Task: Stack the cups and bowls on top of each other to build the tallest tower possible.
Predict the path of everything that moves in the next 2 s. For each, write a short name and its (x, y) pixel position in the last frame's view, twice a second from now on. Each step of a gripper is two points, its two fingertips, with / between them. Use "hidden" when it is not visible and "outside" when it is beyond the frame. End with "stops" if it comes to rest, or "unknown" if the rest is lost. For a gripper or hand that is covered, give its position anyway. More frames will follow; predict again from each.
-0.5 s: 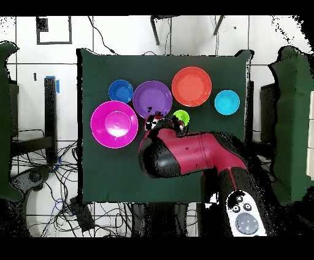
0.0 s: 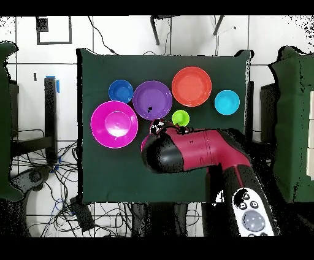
gripper: (167, 120)/(178, 123) (171, 114)/(181, 117) (169, 114)/(178, 117) (174, 113)/(183, 116) (178, 106)/(187, 110)

